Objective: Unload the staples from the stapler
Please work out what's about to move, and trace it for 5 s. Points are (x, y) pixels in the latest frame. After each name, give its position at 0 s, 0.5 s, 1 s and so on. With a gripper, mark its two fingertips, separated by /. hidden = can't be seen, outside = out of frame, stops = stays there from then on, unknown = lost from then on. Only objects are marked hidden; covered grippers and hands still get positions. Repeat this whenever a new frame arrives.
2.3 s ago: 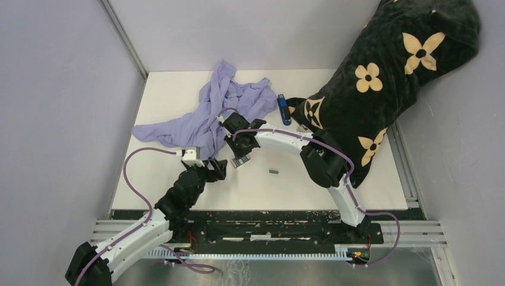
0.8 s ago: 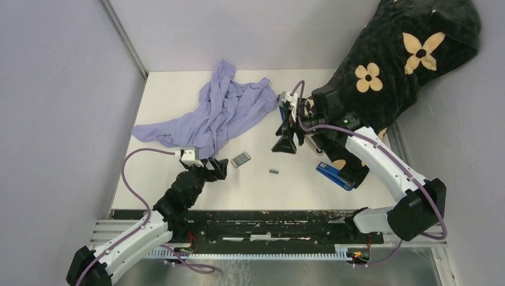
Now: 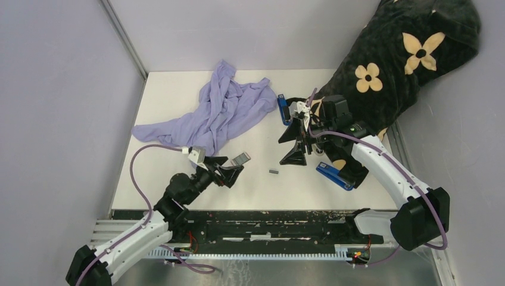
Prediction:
robot's left gripper: (228, 157)/(243, 165) (252, 159)/(262, 175) (257, 157)/(265, 168) (234, 163)/(244, 170) (230, 162)/(241, 168) stops
robot's right gripper: (280, 161)/(279, 141) (281, 163)/(280, 143) (281, 160)/(284, 143) (275, 178)/(277, 161) (275, 177)/(277, 162) (275, 176)/(275, 167) (274, 173)/(275, 169) (274, 167)/(274, 164) (279, 170)/(280, 158) (278, 171)/(278, 159) (276, 173)/(276, 164)

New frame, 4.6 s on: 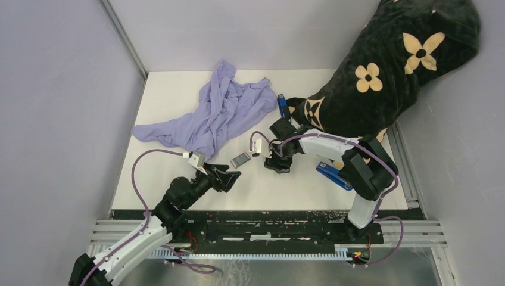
small grey staple strip: hidden hidden (273, 167) (269, 161) (262, 158) (259, 157) (259, 157) (259, 158) (260, 161) (267, 166) (275, 171)
robot's left gripper: (229, 165)/(240, 171) (229, 165)/(240, 171) (231, 166)/(242, 173) (239, 165)/(248, 175) (243, 155)/(250, 164) (253, 149)/(256, 157) (256, 151)/(257, 154) (257, 152)/(257, 153) (259, 152)/(260, 152) (268, 162)/(270, 163) (279, 167)/(281, 168)
robot's right gripper: (278, 172)/(278, 161) (276, 172)/(275, 164) (275, 169)/(275, 167) (273, 163)/(273, 162) (264, 158)/(264, 157) (260, 158)/(260, 157) (260, 158)/(260, 157) (262, 163)/(260, 156) (286, 144)/(290, 133) (299, 135)/(307, 124) (303, 134)/(311, 124)

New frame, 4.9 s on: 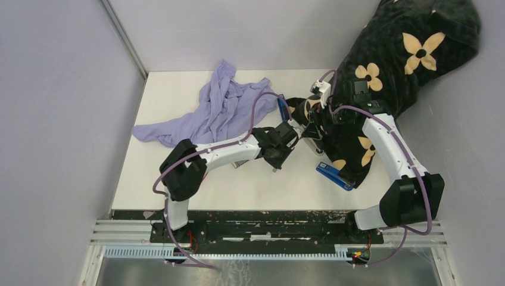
robot's left gripper: (278, 165)/(280, 166) (277, 172)/(279, 173) (272, 174)/(278, 180) (243, 165)/(259, 178) (220, 159)/(239, 167) (217, 158)/(236, 164) (216, 157)/(235, 163) (216, 157)/(235, 162) (215, 156)/(234, 161) (214, 158)/(232, 162) (221, 146)/(226, 146)
robot's right gripper: (302, 134)/(310, 124) (306, 131)/(314, 122) (306, 132)/(313, 122) (300, 152)/(300, 134) (290, 180)/(281, 157) (286, 190)/(276, 173) (277, 184)/(272, 172) (275, 182)/(272, 174) (274, 180)/(273, 177) (273, 177)/(272, 175) (274, 169)/(274, 167)

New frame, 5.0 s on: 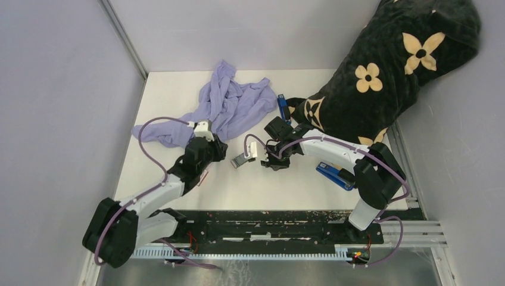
small grey staple strip: hidden hidden (271, 170) (260, 166) (253, 162) hidden hidden hidden hidden hidden hidden
robot's left gripper: (223, 145)/(227, 145) (233, 149)/(234, 149) (236, 153)/(237, 153) (238, 155)/(238, 155) (214, 147)/(221, 147) (206, 159)/(212, 158) stops
robot's right gripper: (274, 169)/(274, 167) (273, 167)/(273, 165) (267, 171)/(267, 169) (254, 162)/(254, 160) (245, 160)/(246, 159) (233, 157)/(234, 156) stops

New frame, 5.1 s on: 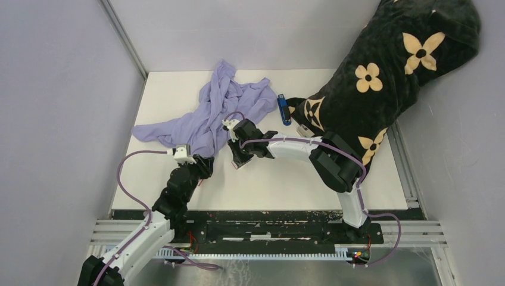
robot's left gripper: (206, 157)/(212, 157) (206, 158)/(212, 157) (207, 158)/(213, 157) (212, 160)/(218, 159) (222, 162)/(227, 161) (230, 168)/(238, 166) (232, 163)/(237, 161) (231, 159)/(232, 158) (231, 163)/(232, 163) (233, 164)/(234, 163) (235, 162)/(236, 161)
robot's right gripper: (235, 160)/(237, 158) (235, 160)/(237, 158) (234, 159)/(236, 157) (248, 147)/(249, 143) (279, 147)/(280, 137) (277, 151)/(278, 142) (276, 152)/(277, 145) stops

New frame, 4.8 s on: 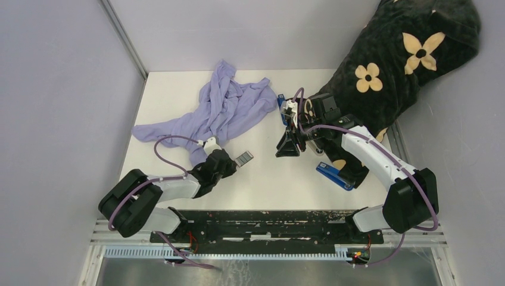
small open tray of staples: (244, 159) (249, 154) (252, 151) (253, 151) (253, 151) (253, 151) (254, 153) (267, 161) (273, 167) stops
robot's left gripper: (233, 163)/(235, 163) (240, 158)/(242, 157) (243, 156)/(247, 155) (239, 145)/(251, 145) (243, 146)/(254, 148) (248, 146)/(255, 147) (251, 147)/(256, 148) (264, 155)/(268, 156) (266, 158)/(271, 160) (234, 160)/(243, 161) (201, 164)/(211, 160)

